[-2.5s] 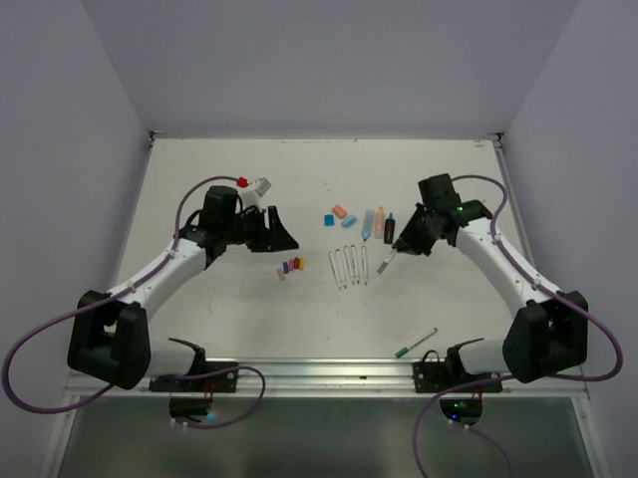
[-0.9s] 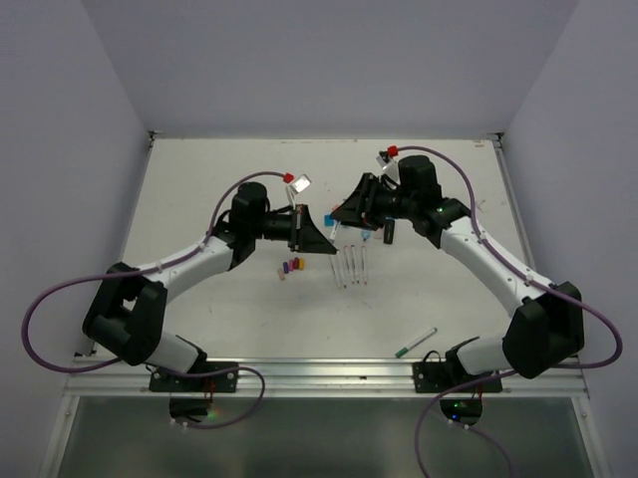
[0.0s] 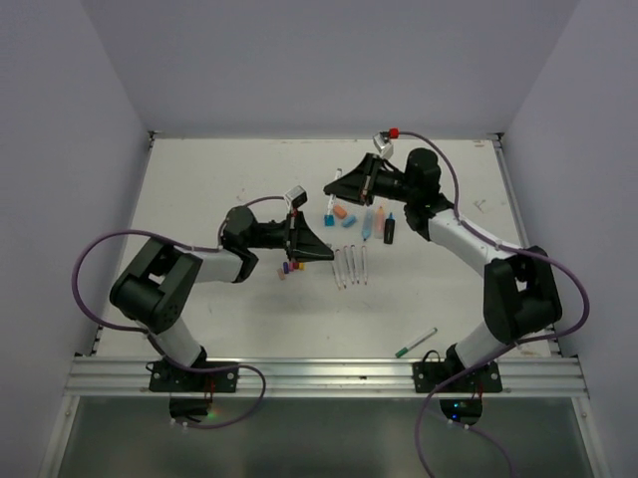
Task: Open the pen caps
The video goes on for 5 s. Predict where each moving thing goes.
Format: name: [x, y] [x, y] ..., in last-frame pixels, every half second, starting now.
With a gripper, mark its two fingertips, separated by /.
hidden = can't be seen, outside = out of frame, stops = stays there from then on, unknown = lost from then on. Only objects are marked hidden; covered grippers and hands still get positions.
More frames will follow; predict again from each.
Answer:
white pen body with grey tip: [334, 192] [356, 215] [377, 257] [377, 261] [376, 263] [374, 264] stops
grey pen cap: [328, 250] [309, 224] hidden hidden hidden [275, 277] stops
white pen body with green tip: [420, 341] [420, 341] [420, 341] [420, 341] [420, 341] [420, 341] [420, 341] [420, 341] [420, 341] [419, 339] [403, 304]
green pen cap: [402, 353] [402, 353] [402, 353] [402, 353] [402, 353] [402, 353] [402, 353] [402, 353] [402, 353] [401, 352] [388, 321]
robot's left gripper: [333, 254]/[333, 253] [312, 229]/[313, 229] [273, 272]/[274, 272] [272, 277]/[275, 277] [270, 275]/[278, 274] [265, 273]/[276, 273] [264, 271]/[276, 271] [268, 263]/[280, 263] [266, 265]/[279, 264] [265, 265]/[278, 265] [284, 262]/[296, 263]
robot's right gripper: [325, 190]/[325, 191] [350, 212]/[353, 213] [373, 257]/[376, 258] [375, 265]/[378, 266] [373, 266]/[376, 266] [369, 262]/[376, 263] [374, 249]/[399, 253] [414, 295]/[437, 313] [416, 317]/[431, 332] [419, 328]/[425, 334] [407, 282]/[410, 285]

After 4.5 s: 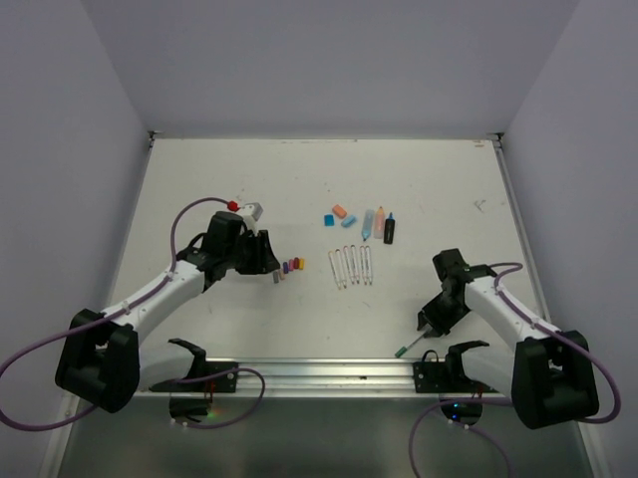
white pen body with green tip: [419, 339] [402, 302] [348, 237] [331, 230] [327, 229] [320, 223] [318, 210] [346, 225] [371, 247] [381, 266] [383, 268]
green pen cap: [401, 352] [387, 319] [340, 260] [325, 253] [322, 252] [316, 248] [308, 260] [285, 265] [263, 266] hidden hidden
robot's left gripper: [265, 265]/[278, 265] [285, 262]/[296, 263] [316, 258]/[323, 258] [322, 257]/[327, 257] [326, 259]/[327, 259] [319, 253]/[319, 253] [312, 266]/[312, 266] [302, 254]/[303, 254] [262, 272]/[263, 272] [263, 284]/[265, 283] [262, 282]/[271, 279]
robot's right gripper: [419, 328]/[425, 334] [407, 282]/[410, 285] [342, 229]/[345, 230] [332, 223]/[334, 224] [328, 221]/[331, 223] [320, 212]/[321, 214] [322, 199]/[322, 201] [335, 180]/[337, 182] [371, 239]/[374, 240] [379, 255]/[382, 255] [381, 259]/[384, 259]

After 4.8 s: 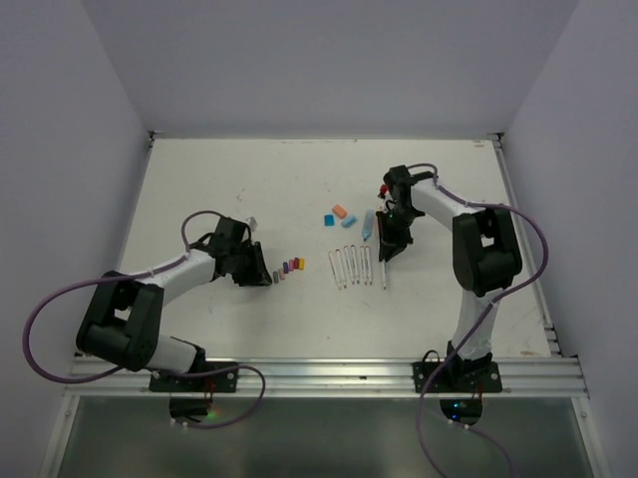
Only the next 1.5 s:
robot's left gripper: [263, 282]/[270, 280] [257, 283]/[270, 280] [255, 282]/[270, 279] [253, 273]/[276, 267]
robot's right gripper: [382, 259]/[385, 260] [378, 258]/[382, 258] [369, 255]/[392, 257] [384, 262]/[417, 266]

